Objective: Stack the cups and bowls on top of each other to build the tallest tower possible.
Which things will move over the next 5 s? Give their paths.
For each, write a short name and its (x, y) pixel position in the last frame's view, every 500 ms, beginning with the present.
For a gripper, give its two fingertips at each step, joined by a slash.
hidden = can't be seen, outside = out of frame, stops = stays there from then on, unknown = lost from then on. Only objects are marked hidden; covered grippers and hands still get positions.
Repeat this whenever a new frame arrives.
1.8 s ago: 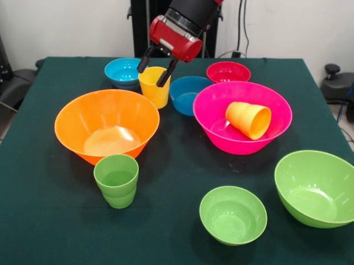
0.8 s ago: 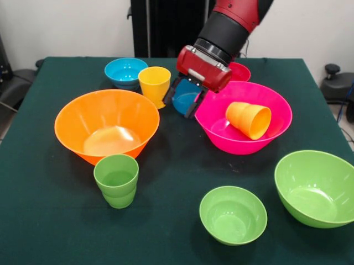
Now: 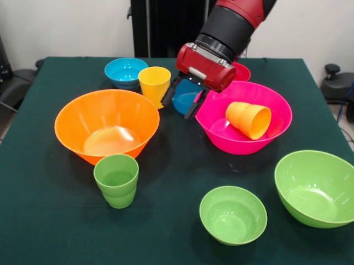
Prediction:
gripper: (184, 119)/(166, 108) (162, 118)/(145, 107) (153, 121)/(136, 109) (153, 136)/(134, 125) (153, 135)/(136, 125) (172, 132)/(154, 123) (195, 142)/(175, 134) (200, 152)/(179, 144) (193, 158)/(171, 149) (176, 160)/(154, 151) (169, 160)/(148, 151)

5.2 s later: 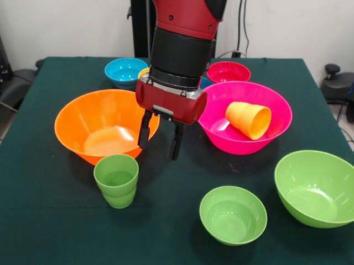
green cup: (117, 181) (117, 181) (117, 181) (117, 181) (117, 181) (117, 181) (117, 181) (118, 181) (122, 181) stops
gripper: (169, 160)/(148, 151) (170, 163)/(149, 154) (160, 166)/(139, 157) (147, 165)/(126, 156) (148, 166)/(127, 157) (148, 174)/(126, 165) (152, 182)/(132, 173) (158, 184)/(138, 176) (161, 190)/(140, 182) (155, 190)/(136, 182) (149, 189)/(129, 181)

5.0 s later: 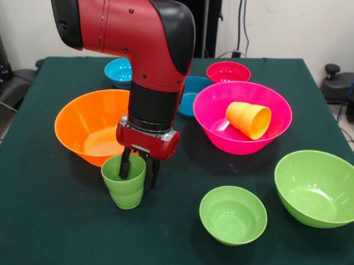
green cup: (124, 181) (126, 181) (126, 181) (127, 180) (127, 180) (127, 180) (126, 180) (125, 179) (122, 176) (122, 175) (122, 173)
large orange bowl: (107, 127) (107, 127) (107, 127) (107, 127) (107, 126) (107, 126) (107, 126) (107, 125) (105, 120) stops
gripper: (149, 189)/(129, 181) (150, 189)/(130, 181) (150, 189)/(131, 182) (151, 189)/(132, 182) (151, 190)/(132, 182) (151, 190)/(132, 182) (151, 190)/(132, 182) (148, 188)/(135, 183) (139, 186)/(139, 186) stops

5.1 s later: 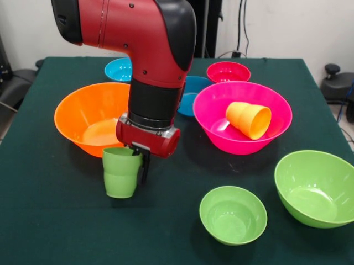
green cup: (122, 172) (121, 142) (120, 121) (119, 112) (117, 103) (118, 90) (119, 88) (120, 91) (119, 101) (118, 108) (117, 112)
gripper: (139, 185)/(139, 185) (138, 155)/(138, 155) (138, 132)/(138, 132) (139, 130)/(139, 130) (134, 118)/(134, 118) (133, 102)/(133, 102) (135, 100)/(135, 100) (136, 103)/(136, 103) (135, 112)/(135, 112) (132, 118)/(132, 118) (133, 122)/(133, 122)

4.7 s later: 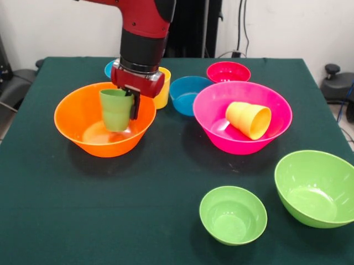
green cup: (117, 110) (117, 113) (116, 113) (111, 115) (104, 116) (97, 118) stops
gripper: (132, 120)/(132, 120) (133, 122)/(133, 122) (131, 123)/(131, 123) (128, 126)/(128, 126) (119, 128)/(119, 128) (112, 130)/(112, 130) stops

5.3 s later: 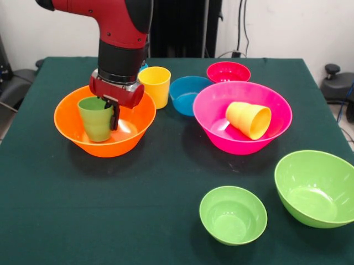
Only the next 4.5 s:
green cup: (96, 119) (97, 120) (98, 121) (98, 121) (99, 123) stops
gripper: (112, 131)/(112, 131) (113, 131)/(113, 131) (114, 132)/(114, 132) (115, 132)/(115, 132) (116, 133)/(116, 133) (121, 135)/(115, 132) (131, 139)/(114, 133) stops

